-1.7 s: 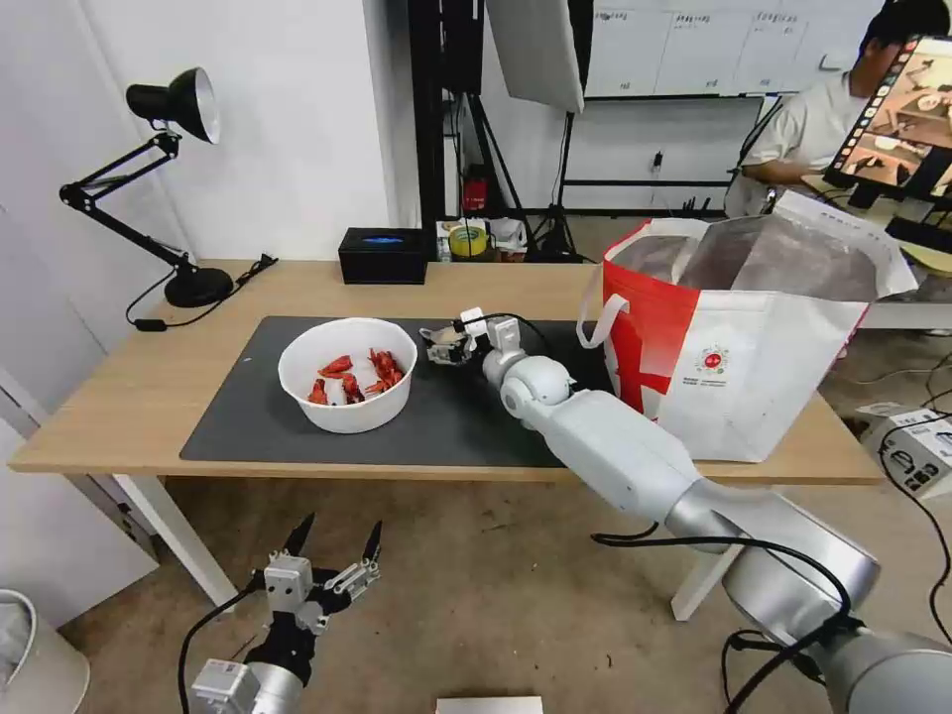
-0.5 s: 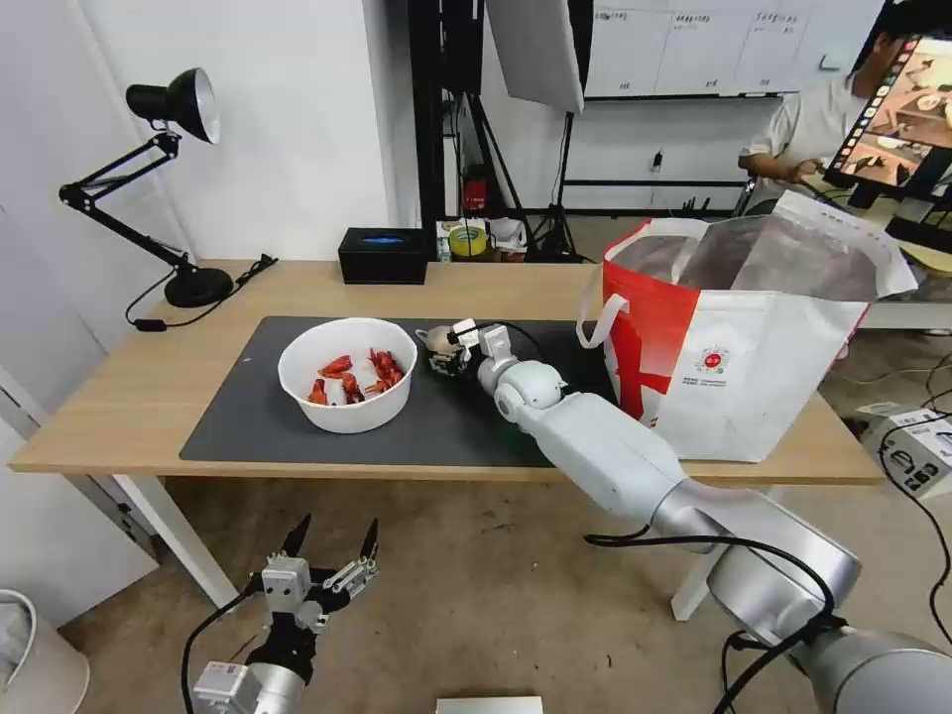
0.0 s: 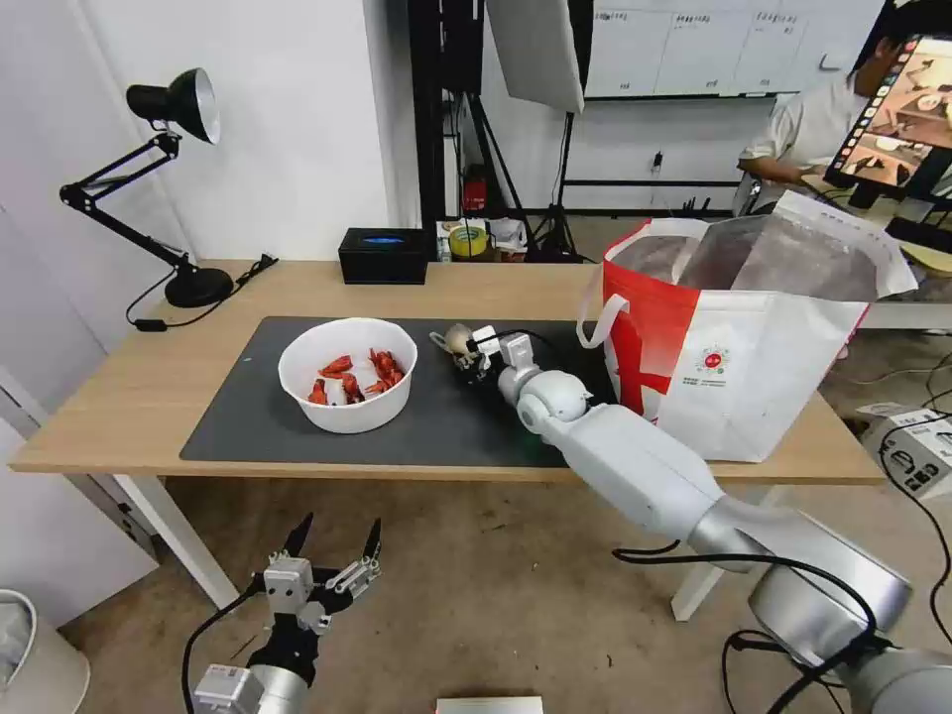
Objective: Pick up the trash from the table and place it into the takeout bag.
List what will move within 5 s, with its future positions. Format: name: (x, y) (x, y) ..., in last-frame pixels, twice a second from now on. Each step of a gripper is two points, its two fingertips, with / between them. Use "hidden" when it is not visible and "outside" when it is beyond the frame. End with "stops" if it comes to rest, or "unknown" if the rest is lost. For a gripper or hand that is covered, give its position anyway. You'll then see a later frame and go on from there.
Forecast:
crumpled beige plastic wad: (457, 339) (494, 283) (576, 226) (695, 191) (739, 192) hidden hidden hidden hidden hidden hidden
robot's left gripper: (309, 519)/(379, 522) (309, 516)/(381, 520) (312, 517)/(385, 521) (329, 520)/(402, 525) (337, 522)/(409, 526) (336, 520)/(408, 523) (336, 518)/(408, 521) (326, 513)/(398, 515) (315, 509)/(389, 510) stops
robot's right gripper: (464, 349)/(456, 353) (472, 314)/(468, 315) (561, 233)/(555, 235) (707, 197)/(701, 198) (749, 204)/(733, 205) (779, 205)/(716, 209) (775, 217)/(688, 225) (702, 243)/(620, 257) (629, 341)/(558, 363) (633, 439)/(570, 457) (655, 482)/(587, 490)

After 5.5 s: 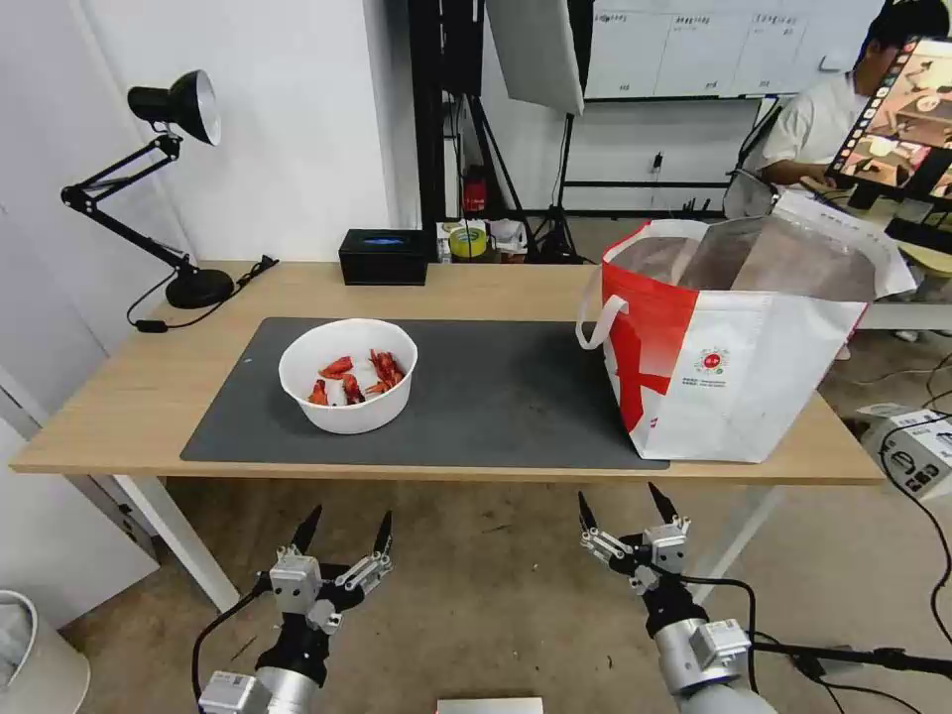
robot's left gripper: (318, 511)/(390, 515) (320, 511)/(392, 514) (278, 466)/(349, 463) (249, 403)/(316, 395) (247, 366)/(309, 358) (246, 378)/(303, 365) (254, 389)/(308, 373) (256, 382)/(310, 367) (260, 388)/(314, 374) (264, 391)/(308, 381) (282, 390)/(296, 387)

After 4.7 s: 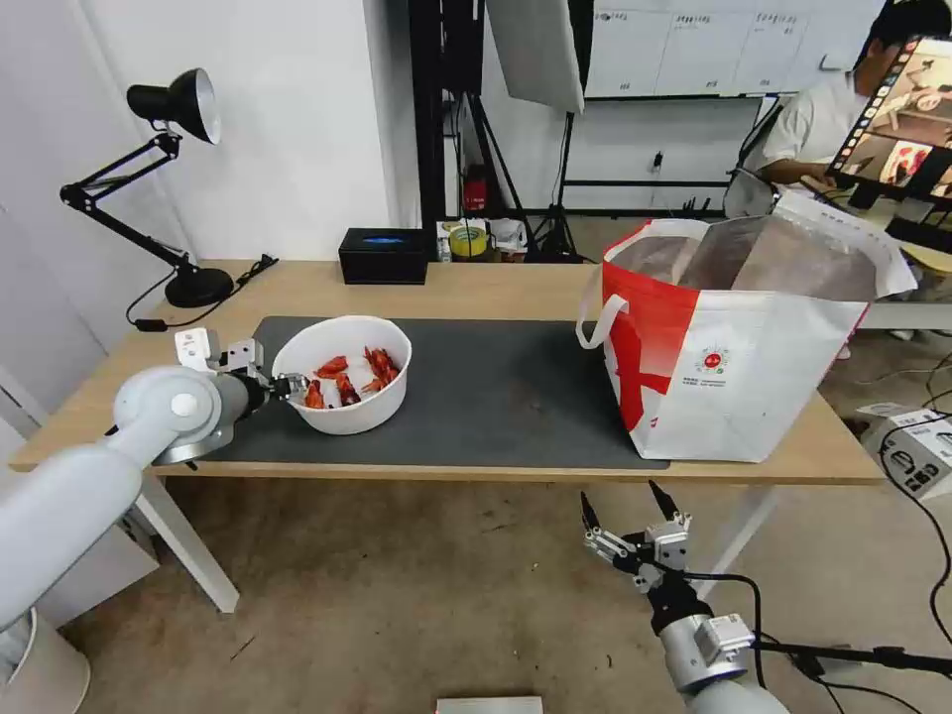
white bowl with crayfish shells: (342, 373) (350, 346) (358, 318) (379, 265) (498, 193) (629, 165) (653, 182) (678, 200) (702, 217) hidden hidden
robot's left gripper: (276, 389)/(307, 382) (287, 387)/(288, 386) (294, 350)/(295, 350) (330, 255)/(330, 255) (438, 189)/(438, 189) (548, 164)/(549, 164) (599, 163)/(599, 163) (629, 182)/(629, 182) (625, 198)/(626, 198) (659, 225)/(659, 225) (650, 235)/(679, 239)

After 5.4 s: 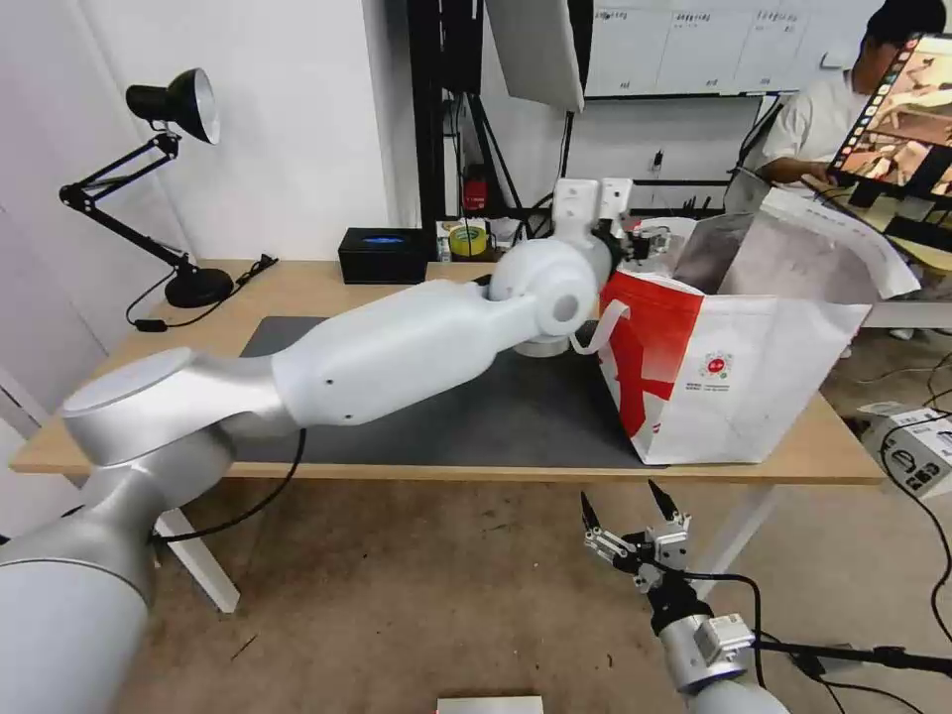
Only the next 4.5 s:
robot's left gripper: (604, 225)/(665, 229) (542, 237)/(610, 238) (469, 271)/(530, 268) (403, 294)/(460, 287) (338, 342)/(394, 332) (292, 353)/(350, 348) (257, 410)/(318, 408) (222, 463)/(289, 460) (238, 491)/(304, 490) (242, 493)/(307, 491)

